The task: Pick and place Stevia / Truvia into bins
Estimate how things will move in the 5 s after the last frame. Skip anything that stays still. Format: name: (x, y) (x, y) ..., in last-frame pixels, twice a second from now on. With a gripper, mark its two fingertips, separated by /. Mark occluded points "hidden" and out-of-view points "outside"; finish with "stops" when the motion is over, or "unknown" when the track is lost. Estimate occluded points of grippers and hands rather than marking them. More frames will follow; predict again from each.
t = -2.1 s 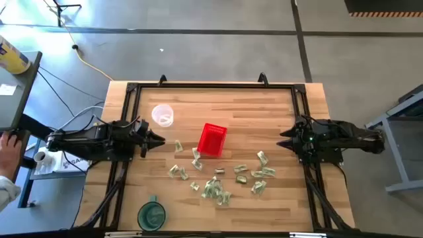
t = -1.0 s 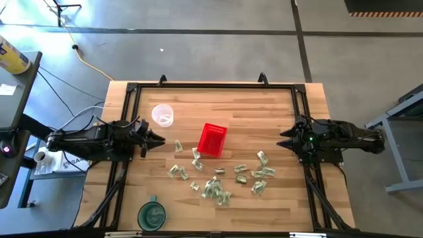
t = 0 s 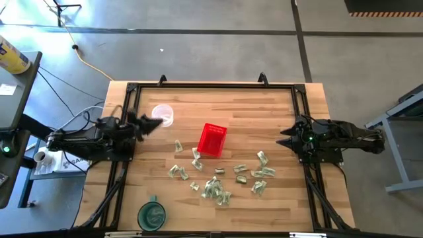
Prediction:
green sweetener packet 1: (178, 146) (178, 146) (178, 146) (179, 145) (182, 144) (184, 142) (192, 139) hidden (217, 143) stops
robot's left gripper: (163, 118)/(162, 120) (157, 107)/(156, 107) (164, 135)/(165, 139) (171, 139)/(178, 143) (174, 142)/(182, 145) (174, 143)/(177, 144) (193, 136)/(194, 136) (213, 134)/(216, 139) (199, 140)/(204, 149) (190, 142)/(194, 148) (177, 143)/(180, 147)
robot's right gripper: (276, 141)/(279, 133) (276, 133)/(282, 124) (279, 122)/(278, 116) (276, 122)/(277, 118) (274, 123)/(277, 119) (274, 124)/(277, 120) (274, 124)/(277, 120) (274, 125)/(277, 123) (260, 138)/(267, 137) (257, 154)/(269, 151) (257, 154)/(267, 150)

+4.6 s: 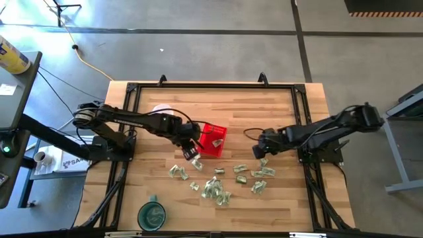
green sweetener packet 2: (262, 157) (262, 157) (263, 158) hidden hidden hidden (211, 136) stops
robot's left gripper: (188, 141)/(192, 147) (176, 143)/(179, 147) (175, 141)/(179, 146) (172, 141)/(175, 146) (166, 136)/(169, 141) (155, 140)/(158, 145) (156, 140)/(159, 146) (171, 150)/(172, 157) (176, 152)/(177, 158) (175, 149)/(177, 155) (176, 148)/(178, 153)
robot's right gripper: (256, 155)/(268, 152) (257, 155)/(267, 151) (257, 158)/(266, 154) (256, 156)/(256, 155) (220, 133)/(220, 133) (210, 138)/(218, 132) (254, 175)/(261, 164) (258, 189)/(268, 180) (266, 178)/(276, 173) (269, 174)/(276, 166) (268, 175)/(271, 172)

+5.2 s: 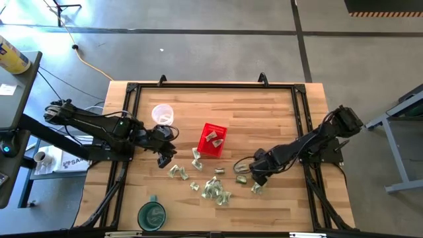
green sweetener packet 4: (174, 171) (174, 171) (174, 171) (174, 171) hidden hidden hidden hidden (211, 139) (213, 140) (215, 141)
robot's left gripper: (175, 148)/(177, 153) (169, 147)/(171, 153) (160, 145)/(162, 151) (165, 160)/(168, 167) (168, 169)/(173, 178) (171, 168)/(172, 171) (186, 159)/(186, 159) (206, 146)/(207, 148) (187, 148)/(185, 159) (184, 168)/(178, 177) (186, 169)/(180, 177)
robot's right gripper: (265, 172)/(266, 172) (227, 150)/(228, 150) (211, 143)/(216, 139) (222, 160)/(232, 150) (228, 172)/(240, 164) (228, 170)/(240, 162) (229, 170)/(240, 161) (237, 179)/(248, 169) (237, 177)/(246, 165) (242, 178)/(249, 165) (249, 185)/(257, 173)

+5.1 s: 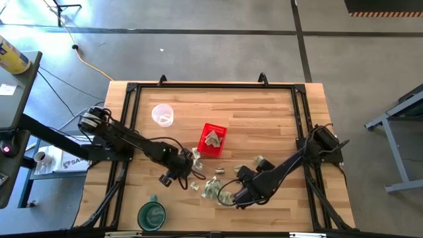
green sweetener packet 6: (258, 159) (258, 159) (258, 159) (258, 159) hidden hidden hidden hidden hidden (212, 138) (212, 138)
robot's left gripper: (185, 170)/(180, 176) (181, 167)/(181, 168) (207, 142)/(206, 144) (205, 137)/(205, 146) (184, 137)/(186, 146) (174, 146)/(177, 154) (174, 149)/(177, 156) (171, 143)/(174, 150) (160, 137)/(163, 143) (159, 141)/(162, 147) (165, 142)/(167, 148)
robot's right gripper: (249, 185)/(258, 173) (249, 177)/(260, 168) (260, 177)/(269, 169) (263, 179)/(268, 168) (258, 168)/(258, 157) (259, 164)/(259, 154) (255, 159)/(255, 158) (227, 148)/(227, 148) (209, 141)/(210, 140) (223, 150)/(227, 138) (251, 178)/(255, 166)

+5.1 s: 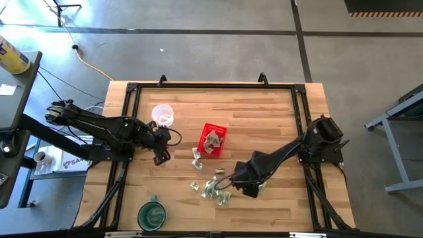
robot's left gripper: (166, 142)/(169, 148) (177, 143)/(179, 150) (178, 142)/(180, 148) (178, 142)/(180, 148) (172, 144)/(174, 150) (171, 149)/(173, 156) (184, 152)/(183, 161) (192, 148)/(190, 158) (199, 151)/(196, 160) (202, 149)/(200, 158) (196, 151)/(196, 153)
robot's right gripper: (251, 181)/(254, 169) (250, 178)/(253, 167) (251, 182)/(254, 171) (255, 174)/(256, 171) (225, 145)/(225, 145) (207, 136)/(211, 133) (231, 157)/(237, 145) (233, 165)/(241, 154) (234, 164)/(242, 153) stops

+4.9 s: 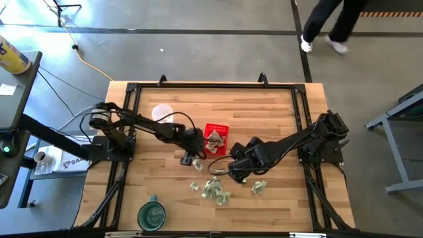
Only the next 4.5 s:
green sweetener packet 9: (260, 187) (260, 187) (260, 187) hidden hidden hidden hidden hidden (214, 139) (215, 141)
robot's left gripper: (198, 150)/(197, 155) (198, 143)/(198, 145) (216, 135)/(215, 143) (186, 137)/(187, 149) (184, 145)/(186, 153) (183, 145)/(185, 152) (183, 145)/(185, 152) (183, 145)/(185, 152) (178, 146)/(180, 154) (183, 150)/(184, 157)
robot's right gripper: (236, 163)/(244, 152) (239, 163)/(246, 152) (245, 171)/(253, 159) (258, 193)/(260, 179) (256, 193)/(256, 180) (255, 188)/(254, 179) (250, 178)/(250, 177) (239, 168)/(239, 168) (217, 145)/(219, 142) (244, 175)/(247, 163)

